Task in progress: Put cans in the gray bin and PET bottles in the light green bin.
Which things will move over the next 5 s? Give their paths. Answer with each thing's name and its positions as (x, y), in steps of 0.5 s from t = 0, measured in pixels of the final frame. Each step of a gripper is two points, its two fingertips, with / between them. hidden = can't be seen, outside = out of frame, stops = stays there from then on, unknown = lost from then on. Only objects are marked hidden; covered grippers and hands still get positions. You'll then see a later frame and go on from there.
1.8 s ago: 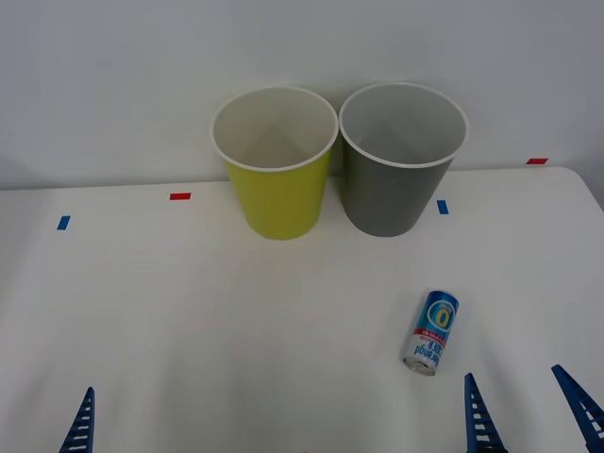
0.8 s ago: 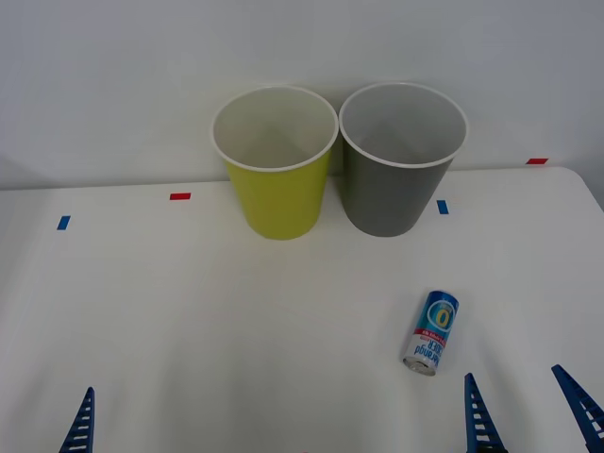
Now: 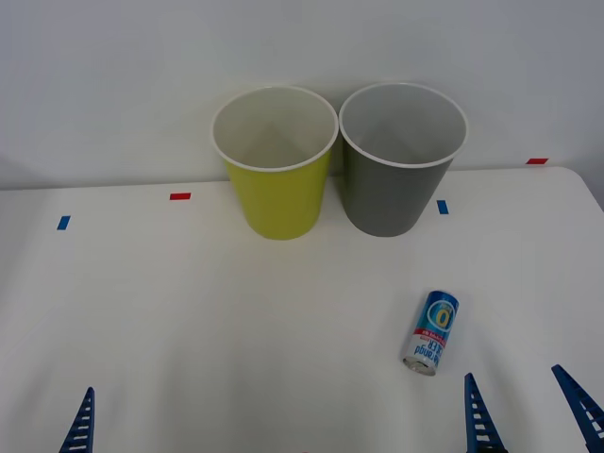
robot's right gripper: (473, 380)/(553, 372) (473, 380)/(553, 372) (473, 380)/(553, 372) (463, 394)/(541, 382) (452, 373)/(527, 359) (446, 335)/(515, 329) (450, 310)/(508, 321) (441, 291)/(490, 317) (450, 292)/(497, 331) (435, 297)/(483, 334) (433, 296)/(480, 333)

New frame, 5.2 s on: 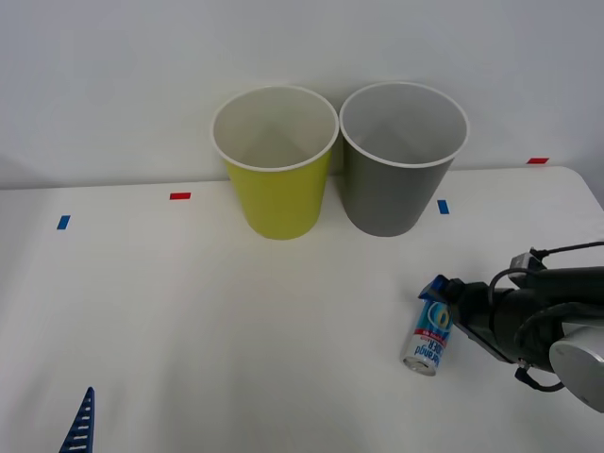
blue and white soda can: (431, 333) (431, 333) (431, 333) (431, 333) (432, 334) (435, 329) (444, 315) (452, 301) (448, 269) (454, 204) (452, 144)
robot's right gripper: (423, 296)/(469, 333) (419, 300)/(467, 334) (416, 304)/(463, 338) (414, 306)/(459, 336) (430, 315)/(439, 320) (431, 311)/(432, 312) (438, 294)/(440, 294) (438, 276)/(440, 276) (432, 244)/(434, 244) (445, 176)/(448, 176) (443, 116)/(446, 116)

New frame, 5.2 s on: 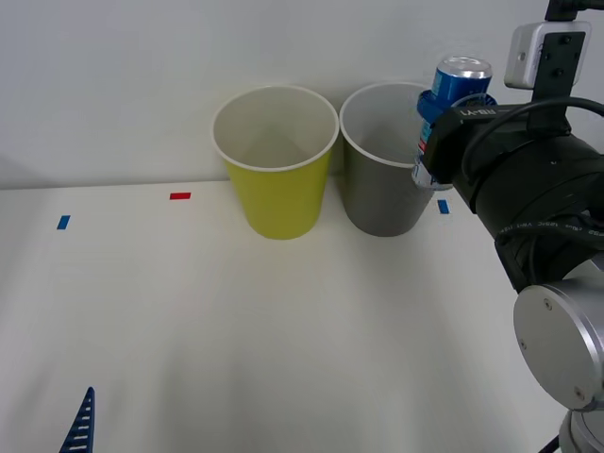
blue and white soda can: (450, 122) (432, 74) (421, 54) (415, 57) (419, 56) hidden hidden hidden hidden hidden hidden
robot's right gripper: (440, 90)/(443, 90) (424, 42)/(427, 42) (411, 28)/(413, 28) (407, 29)/(409, 28) (402, 32)/(425, 28) (381, 23)/(456, 10) (385, 21)/(461, 6) (417, 13)/(503, 7) (470, 75)/(559, 71) (502, 144)/(593, 136) (513, 221)/(602, 208)

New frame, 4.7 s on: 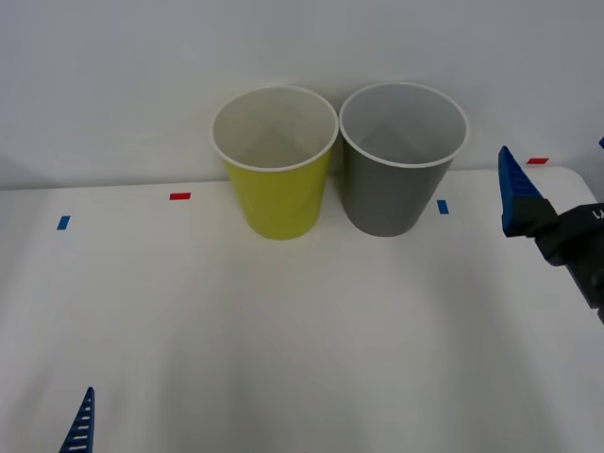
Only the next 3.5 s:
robot's right gripper: (509, 155)/(602, 145) (515, 236)/(602, 226) (519, 259)/outside (522, 288)/outside (504, 329)/(590, 321) (495, 370)/(582, 361) (495, 384)/(583, 378) (495, 384)/(583, 378)

